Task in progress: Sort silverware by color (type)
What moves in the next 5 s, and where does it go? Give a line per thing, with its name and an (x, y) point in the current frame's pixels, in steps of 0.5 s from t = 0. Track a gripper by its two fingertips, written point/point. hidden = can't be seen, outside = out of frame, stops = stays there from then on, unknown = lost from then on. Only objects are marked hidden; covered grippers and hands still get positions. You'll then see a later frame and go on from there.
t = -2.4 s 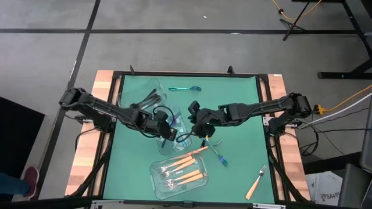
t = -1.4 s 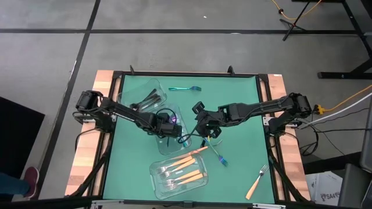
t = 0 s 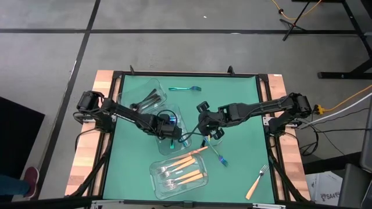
iridescent fork: (216, 152) (216, 152) (216, 152) (216, 152) (216, 152) (216, 152) (215, 152) (215, 152) (215, 147) (215, 141) (205, 136)
robot's left gripper: (170, 133)/(172, 133) (170, 135)/(172, 136) (172, 129)/(174, 130) (175, 127)/(177, 130) (175, 130)/(177, 132) (175, 131)/(177, 133) (175, 131)/(177, 133) (175, 131)/(177, 133) (175, 130)/(176, 133) (173, 126)/(175, 128) (177, 129)/(178, 131)
robot's right gripper: (203, 122)/(201, 119) (208, 124)/(207, 120) (214, 131)/(214, 128) (220, 148)/(221, 145) (217, 154)/(219, 151) (215, 152)/(217, 149) (215, 153)/(217, 150) (216, 153)/(216, 151) (217, 151)/(217, 151) (220, 141)/(220, 141) (205, 129)/(205, 129)

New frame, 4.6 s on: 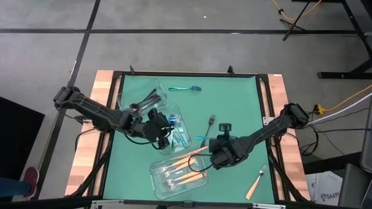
iridescent fork: (214, 139) (203, 135) (191, 130) (181, 126) (180, 126) (180, 126) (180, 126) (179, 126) (178, 127) (177, 128) (176, 128)
robot's left gripper: (173, 126)/(174, 128) (178, 130)/(179, 132) (179, 128)/(180, 131) (179, 127)/(180, 129) (179, 128)/(180, 130) (179, 129)/(180, 131) (180, 131)/(181, 133) (181, 132)/(181, 132) (181, 131)/(181, 131) (181, 128)/(181, 128) (178, 126)/(178, 126)
robot's right gripper: (218, 138)/(218, 137) (201, 128)/(201, 127) (187, 123)/(187, 123) (180, 122)/(180, 122) (180, 122)/(180, 122) (180, 122)/(180, 122) (180, 123)/(180, 123) (180, 123)/(180, 123) (181, 124)/(179, 123) (192, 121)/(190, 119) (202, 120)/(200, 118)

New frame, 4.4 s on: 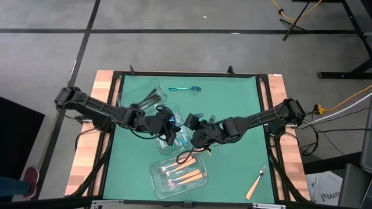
iridescent fork: (178, 128) (176, 128) (174, 129) (173, 130) (173, 132) (173, 134) stops
robot's left gripper: (181, 129)/(181, 129) (180, 126)/(180, 126) (172, 129)/(172, 129) (167, 130)/(167, 130) (168, 132)/(168, 132) (168, 136)/(168, 136) (168, 137)/(168, 137) (166, 137)/(169, 137) (167, 136)/(170, 137) (172, 135)/(174, 137) (176, 135)/(178, 138)
robot's right gripper: (190, 122)/(187, 121) (199, 120)/(197, 118) (207, 121)/(205, 118) (208, 128)/(206, 125) (207, 129)/(205, 126) (207, 130)/(205, 127) (207, 130)/(205, 127) (208, 129)/(206, 126) (212, 128)/(210, 125) (211, 121)/(210, 118) (210, 122)/(209, 119)

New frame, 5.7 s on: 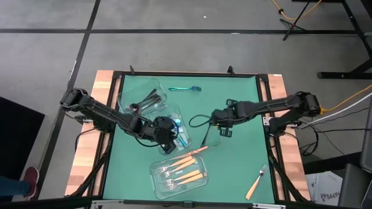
black fork: (208, 131) (208, 131) (208, 131) (208, 131) (208, 131) (208, 131) (208, 130) (208, 129) (207, 124) (208, 122) (210, 120)
robot's right gripper: (223, 120)/(224, 117) (219, 123)/(221, 122) (211, 124)/(214, 123) (208, 127)/(211, 125) (207, 127)/(210, 126) (207, 127)/(210, 127) (207, 125)/(210, 125) (207, 122)/(209, 122) (207, 118)/(207, 118) stops

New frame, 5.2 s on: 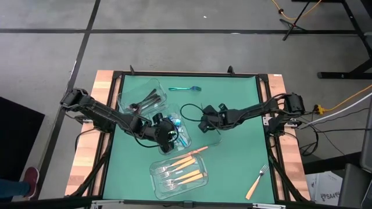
black fork: (210, 119) (202, 116) (195, 113) (189, 118) (180, 125) (176, 127) (174, 125) (174, 125) (174, 128) stops
robot's left gripper: (175, 130)/(176, 134) (173, 127)/(174, 131) (168, 120)/(169, 123) (169, 108)/(170, 111) (170, 105)/(172, 107) (170, 115)/(172, 115) (175, 115)/(176, 116) (175, 115)/(176, 115) (175, 114)/(176, 114) (174, 118)/(175, 118) (176, 120)/(177, 120)
robot's right gripper: (207, 115)/(207, 115) (199, 110)/(199, 110) (193, 108)/(193, 108) (186, 115)/(186, 115) (179, 123)/(179, 123) (173, 130)/(173, 130) (171, 129)/(171, 129) (170, 130)/(170, 130) (171, 133)/(171, 133) stops

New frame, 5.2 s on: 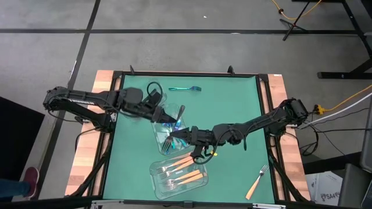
black fork: (174, 129) (174, 129) (174, 129) (174, 128) (174, 128) (171, 124) (163, 114) (154, 104) (149, 100) (147, 103) (146, 103)
robot's left gripper: (176, 121)/(176, 121) (176, 124)/(177, 124) (181, 125)/(181, 126) (181, 125)/(181, 125) (181, 125)/(181, 125) (182, 122)/(182, 122) (179, 111)/(179, 111) (163, 101)/(163, 102) (155, 92)/(155, 93) (151, 98)/(151, 98) (147, 100)/(147, 100)
robot's right gripper: (170, 134)/(170, 134) (170, 134)/(170, 134) (170, 134)/(170, 134) (170, 134)/(170, 134) (171, 135)/(170, 134) (173, 127)/(172, 125) (176, 126)/(175, 124) (180, 125)/(179, 122) (194, 118)/(194, 114) (220, 113)/(221, 109) (221, 121)/(221, 117)

